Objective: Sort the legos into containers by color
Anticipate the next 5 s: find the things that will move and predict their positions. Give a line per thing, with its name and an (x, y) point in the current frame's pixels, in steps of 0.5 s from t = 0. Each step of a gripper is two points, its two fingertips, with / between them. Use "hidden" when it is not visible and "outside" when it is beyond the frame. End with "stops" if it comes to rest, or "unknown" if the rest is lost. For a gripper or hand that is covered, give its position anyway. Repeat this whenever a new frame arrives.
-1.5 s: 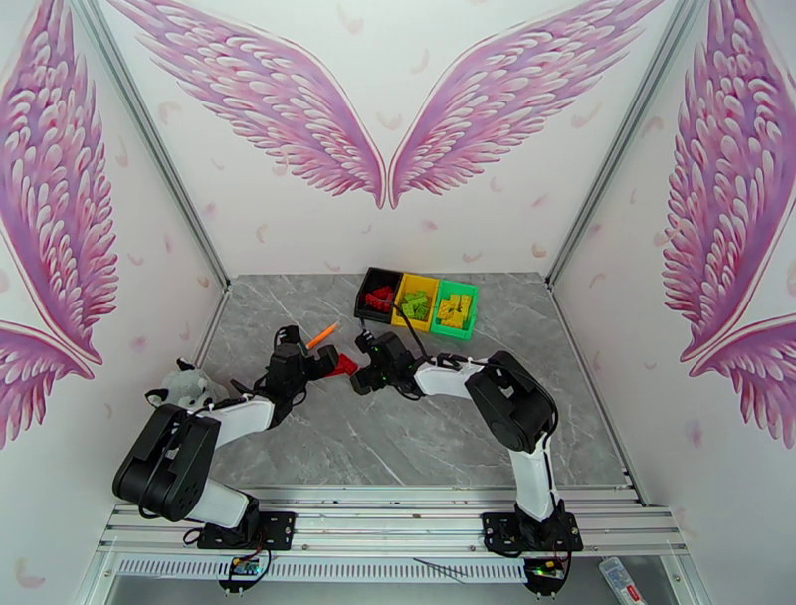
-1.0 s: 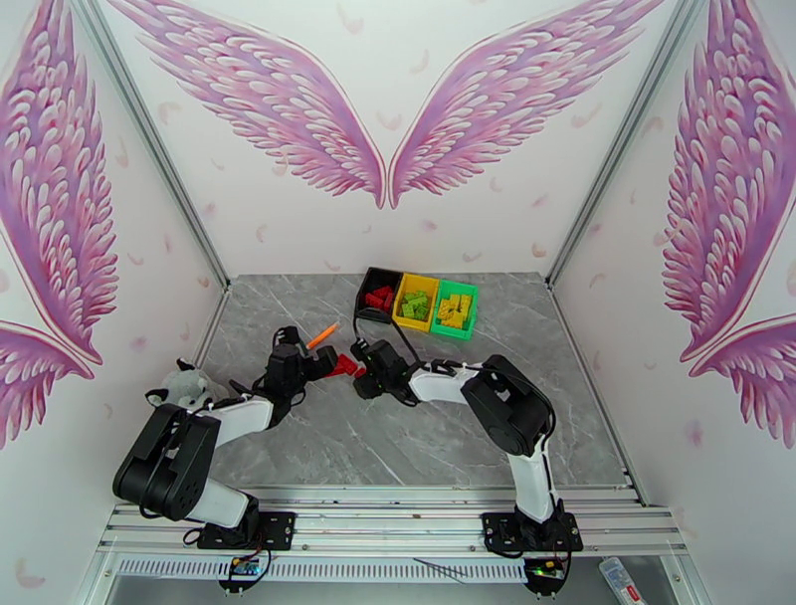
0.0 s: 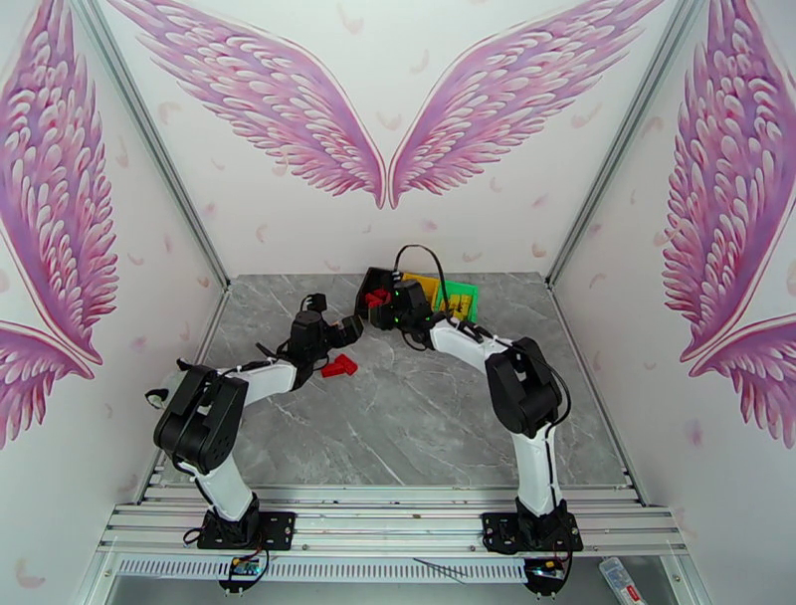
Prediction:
red lego brick: (332, 370) hidden hidden (332, 370) hidden hidden hidden hidden (378, 304) hidden (374, 302)
left gripper: (326, 326)/(359, 327) (322, 341)/(354, 345) (318, 356)/(348, 363) (319, 371)/(346, 379) (323, 371)/(347, 378) (329, 366)/(348, 371) (334, 365)/(346, 369) (353, 332)/(365, 335) (368, 299)/(383, 302) (353, 301)/(377, 303) (307, 337)/(340, 340)
right gripper: (377, 321)/(386, 314) (373, 315)/(382, 307) (370, 309)/(379, 300) (367, 322)/(388, 308) (381, 343)/(406, 332) (384, 347)/(409, 336) (384, 347)/(409, 336) (395, 350)/(423, 340) (405, 355)/(435, 346) (398, 360)/(427, 351) (356, 363)/(378, 350)

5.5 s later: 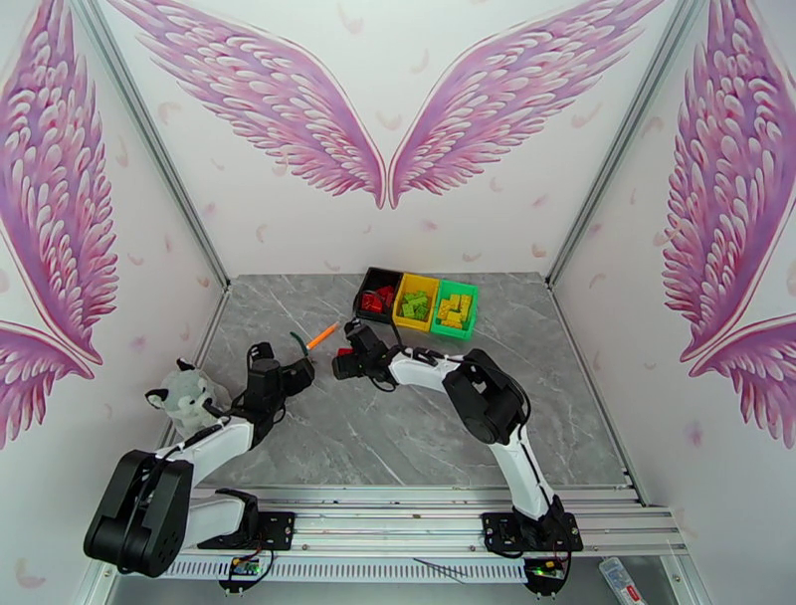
red lego brick: (348, 355) hidden hidden hidden hidden hidden (381, 285) stops
left gripper: (277, 362)/(311, 367) (271, 367)/(305, 372) (267, 371)/(303, 376) (275, 368)/(311, 373) (299, 350)/(335, 355) (321, 334)/(356, 337) (323, 331)/(357, 336) (298, 323)/(337, 325) (247, 327)/(295, 318) (225, 334)/(281, 320) (235, 356)/(282, 348)
right gripper: (342, 365)/(359, 346) (336, 360)/(352, 345) (332, 356)/(344, 344) (338, 351)/(346, 342) (358, 323)/(367, 315) (376, 287)/(390, 281) (378, 291)/(398, 285) (393, 304)/(421, 299) (429, 323)/(471, 322) (465, 332)/(518, 336) (482, 345)/(533, 349)

